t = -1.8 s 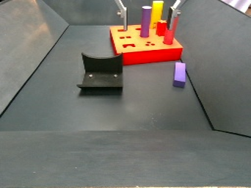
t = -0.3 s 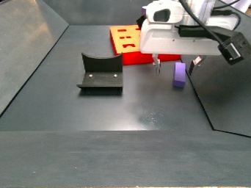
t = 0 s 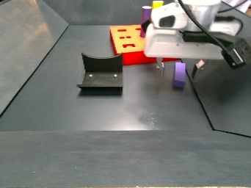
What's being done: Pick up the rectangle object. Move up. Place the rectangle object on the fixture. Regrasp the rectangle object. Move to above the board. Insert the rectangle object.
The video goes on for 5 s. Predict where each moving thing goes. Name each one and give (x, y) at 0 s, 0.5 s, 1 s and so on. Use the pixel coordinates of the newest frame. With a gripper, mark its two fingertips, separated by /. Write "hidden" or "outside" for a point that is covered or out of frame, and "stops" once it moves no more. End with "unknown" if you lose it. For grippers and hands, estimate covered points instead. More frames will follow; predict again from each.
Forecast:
purple rectangular block: (180, 75) (180, 75) (180, 75) (172, 72) (174, 74) (176, 71) (177, 61) (180, 48) (181, 34) (182, 19) (172, 13)
gripper: (162, 76)/(190, 77) (162, 78)/(189, 81) (157, 79)/(184, 83) (164, 80)/(176, 82) (166, 81)/(178, 83) (166, 81)/(178, 82) (169, 69)/(182, 71) (171, 57)/(185, 59) (176, 39)/(191, 41) (179, 22)/(195, 24) (162, 21)/(179, 22)

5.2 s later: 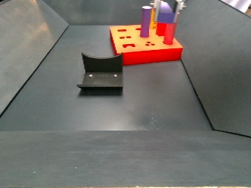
purple rectangular block: (166, 13) (148, 13) (132, 14) (120, 14) (107, 14) (104, 28) hidden hidden hidden (102, 68) (102, 68)
gripper: (155, 20)/(171, 21) (137, 20)/(153, 22) (123, 23)/(140, 25) (111, 25)/(127, 25) (98, 24)/(115, 24) (94, 34)/(109, 33) (96, 57)/(109, 56) (96, 77)/(108, 76) (88, 78)/(115, 78) (84, 63)/(114, 62) (81, 44)/(113, 42)

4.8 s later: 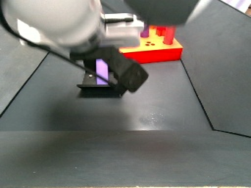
gripper: (82, 52)/(113, 50) (81, 27)/(113, 24) (83, 7)/(115, 3) (83, 9)/(115, 3) (82, 9)/(116, 4) (82, 7)/(117, 4) (82, 5)/(117, 3) (85, 20)/(118, 17) (88, 45)/(119, 42) (90, 61)/(118, 59) (89, 64)/(117, 62)

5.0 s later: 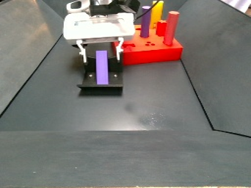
purple rectangular block: (102, 68) (101, 53) (101, 37) hidden hidden hidden hidden hidden hidden hidden (124, 2)
gripper: (89, 64)/(117, 62) (98, 62)/(110, 61) (95, 41)/(109, 40) (91, 16)/(107, 16) outside outside outside outside outside outside outside

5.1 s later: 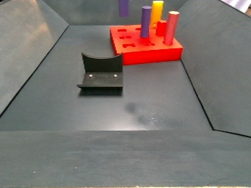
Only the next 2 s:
purple rectangular block: (124, 2) (123, 10) (123, 15) (122, 17) (121, 25)
gripper: outside (117, 8)/(126, 7) (117, 14)/(126, 13) (117, 16)/(126, 15) (115, 24)/(124, 22)

